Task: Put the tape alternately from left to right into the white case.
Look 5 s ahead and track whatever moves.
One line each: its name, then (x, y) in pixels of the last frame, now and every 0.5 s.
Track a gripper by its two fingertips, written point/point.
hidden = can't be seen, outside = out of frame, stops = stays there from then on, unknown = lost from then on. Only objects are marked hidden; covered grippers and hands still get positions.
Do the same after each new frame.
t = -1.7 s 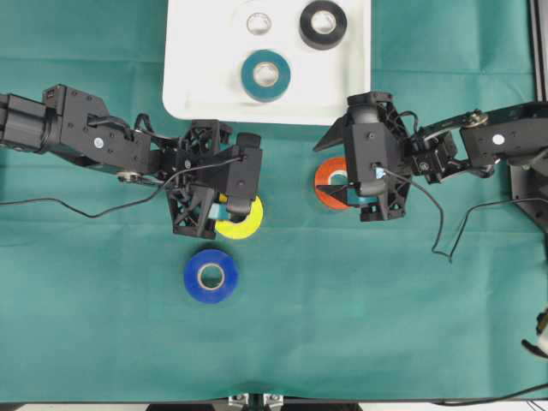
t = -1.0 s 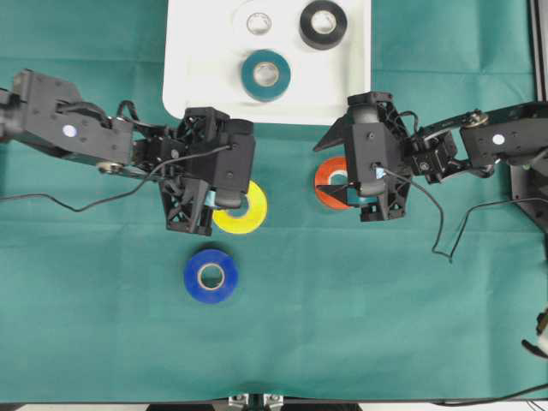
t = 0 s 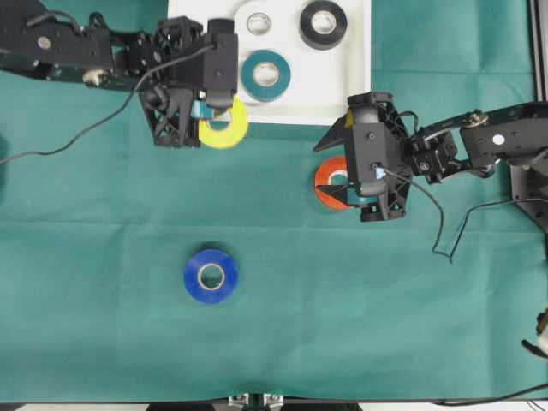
yellow tape roll: (221, 122) (214, 98) (208, 75) (210, 71) stops
robot's left gripper: (225, 98)/(225, 103) (215, 60)/(215, 64) (209, 51)/(210, 55) (209, 47)/(210, 56) (207, 33)/(212, 72) (208, 39)/(212, 79) (219, 85)/(216, 125) (219, 141)/(212, 181) (216, 173)/(209, 213) (213, 188)/(207, 226) (213, 188)/(206, 227)
robot's right gripper: (320, 192)/(319, 147) (320, 192)/(319, 147) (320, 192)/(319, 147) (320, 192)/(319, 147) (320, 192)/(319, 147) (320, 192)/(319, 147) (320, 192)/(319, 147) (320, 192)/(319, 147) (320, 192)/(319, 147) (320, 193)/(319, 148) (327, 211)/(325, 166)

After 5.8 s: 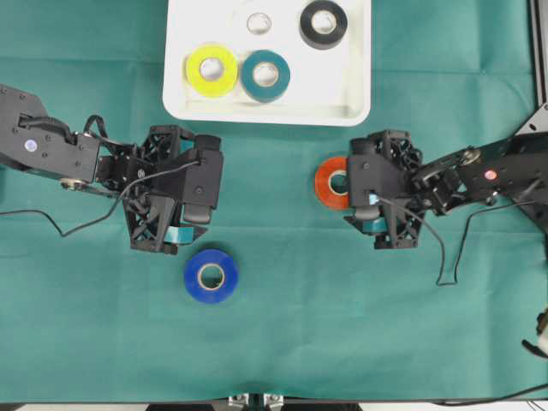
red tape roll: (340, 182) (340, 182) (333, 176) (310, 164) (283, 87) (244, 40) (232, 24) (224, 20) (217, 30) (215, 34) (215, 34)
robot's right gripper: (346, 223)/(348, 181) (340, 217)/(343, 182) (330, 205)/(332, 189) (310, 196)/(311, 178) (279, 119)/(282, 102) (237, 67)/(241, 50) (227, 42)/(231, 27) (220, 41)/(224, 25) (215, 48)/(223, 13) (214, 53)/(224, 10) (230, 69)/(239, 27)

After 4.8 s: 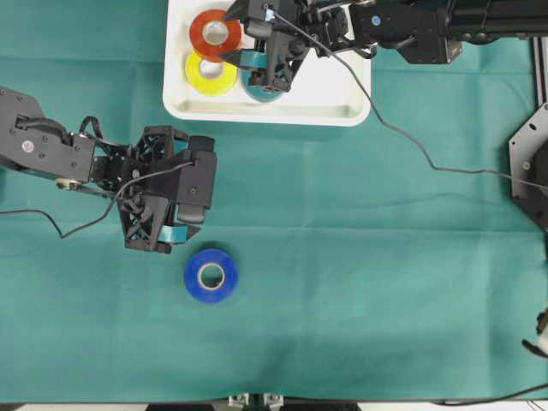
robot's left gripper: (205, 188)/(199, 226) (205, 188)/(199, 227) (205, 188)/(199, 226) (206, 188)/(199, 227) (206, 188)/(200, 227) (208, 189)/(204, 228) (212, 224)/(209, 263) (207, 241)/(205, 279) (211, 238)/(209, 275) (213, 243)/(212, 260) (213, 249)/(213, 253)
robot's right gripper: (220, 58)/(230, 15) (245, 94)/(251, 50) (272, 133)/(274, 88) (292, 167)/(289, 121) (313, 183)/(309, 138) stops

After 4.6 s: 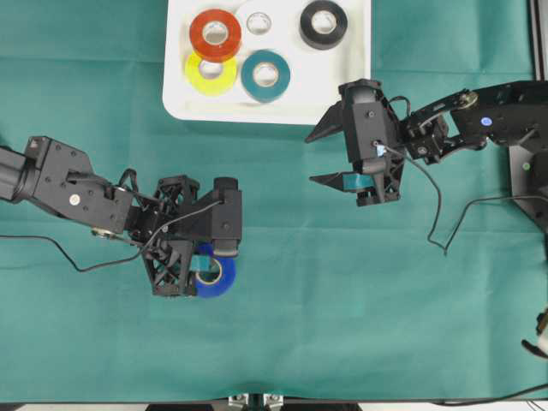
blue tape roll: (209, 271) (210, 269) (207, 265) (213, 221) (218, 158) (225, 106) (264, 74) (293, 53) (310, 55) (330, 60) (330, 60)
robot's left gripper: (213, 247)/(213, 255) (213, 248)/(212, 253) (210, 245)/(210, 250) (219, 206)/(219, 211) (224, 135)/(224, 140) (226, 85)/(226, 90) (269, 49)/(269, 53) (301, 33)/(302, 38) (303, 32)/(305, 47) (296, 14)/(305, 76) (289, 31)/(294, 94)

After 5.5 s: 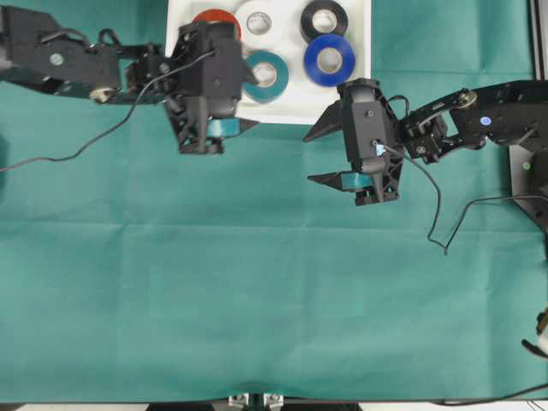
robot's left gripper: (258, 72)/(257, 137) (237, 117)/(231, 180) (231, 132)/(224, 195) (225, 132)/(219, 195) (195, 127)/(188, 191) (165, 121)/(158, 187) (144, 118)/(137, 185) (135, 115)/(129, 184) (129, 115)/(123, 183) (108, 109)/(102, 179) (85, 103)/(80, 175)
robot's right gripper: (312, 182)/(308, 137) (312, 182)/(308, 137) (312, 182)/(308, 137) (312, 182)/(308, 137) (321, 173)/(319, 127) (344, 168)/(343, 121) (352, 167)/(351, 119) (369, 166)/(368, 118) (397, 164)/(396, 115) (416, 165)/(416, 116) (432, 158)/(434, 110)

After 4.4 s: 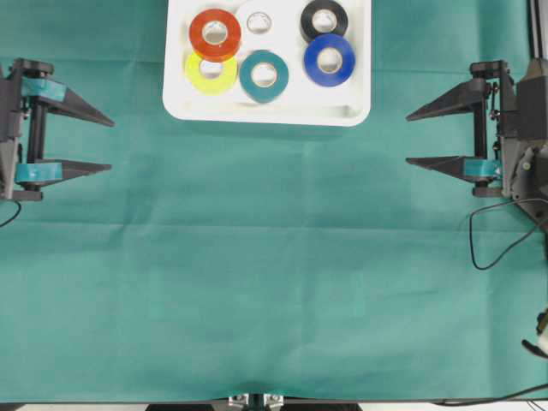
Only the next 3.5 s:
robot's left gripper: (113, 111)/(107, 180) (88, 104)/(83, 175) (79, 103)/(75, 174) (79, 103)/(74, 174) (78, 104)/(74, 175) (76, 103)/(72, 174) (68, 103)/(64, 174) unknown
robot's right gripper: (413, 165)/(413, 116) (430, 159)/(432, 112) (436, 157)/(439, 110) (436, 158)/(439, 111) (436, 158)/(439, 111) (440, 158)/(442, 112) (442, 162)/(443, 116) unknown

